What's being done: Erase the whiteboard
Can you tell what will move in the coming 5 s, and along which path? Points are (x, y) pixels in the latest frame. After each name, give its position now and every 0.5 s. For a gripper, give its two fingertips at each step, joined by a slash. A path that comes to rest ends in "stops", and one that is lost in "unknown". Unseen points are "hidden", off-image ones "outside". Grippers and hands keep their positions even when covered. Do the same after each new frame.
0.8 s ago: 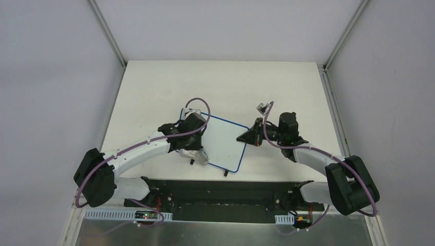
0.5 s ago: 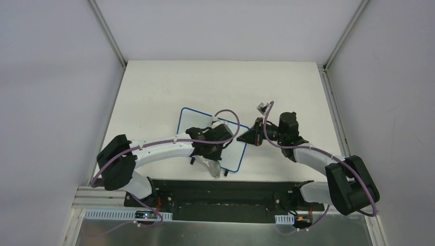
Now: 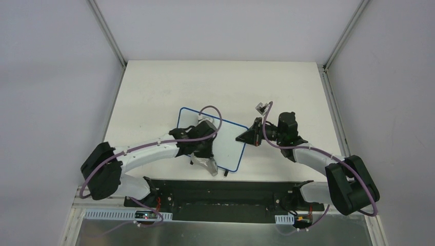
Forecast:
grey wiping pad: (205, 163) (204, 161) (216, 165) (202, 155) (217, 160) (228, 161) (195, 138) (203, 131) (217, 136) (194, 120) (211, 129)
robot's left gripper: (211, 154)/(211, 154) (204, 149)/(204, 149) (230, 160)/(230, 160) (202, 145)/(202, 145) (218, 150)/(218, 150) (240, 154)/(240, 154) (198, 128)/(198, 128) (207, 122)/(207, 122) (225, 127)/(225, 127) (193, 109)/(193, 109) (212, 113)/(212, 113)

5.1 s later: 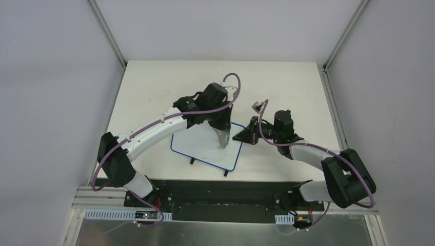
blue-framed whiteboard: (208, 139) (208, 139) (208, 139) (215, 142) (219, 143) stops
grey wiping pad: (221, 134) (216, 128) (193, 114) (186, 111) (184, 109) (182, 109) (158, 114) (148, 125) stops
robot's left gripper: (231, 127)/(231, 127) (225, 120)/(225, 120) (193, 104)/(193, 104) (188, 103)/(188, 103) (186, 101)/(186, 101) (184, 101)/(184, 101) (151, 103)/(151, 103) (145, 120)/(146, 118) (144, 117)/(157, 101) (170, 89)/(184, 86) (170, 92)/(181, 99)
robot's right gripper: (233, 138)/(233, 138) (233, 138)/(233, 138) (233, 138)/(233, 138) (241, 142)/(241, 142) (245, 147)/(249, 145) (251, 141)/(263, 139) (280, 126)/(294, 131) (287, 129)/(302, 135) (294, 129)/(309, 135) (313, 120)/(326, 127) (331, 124)/(343, 131)

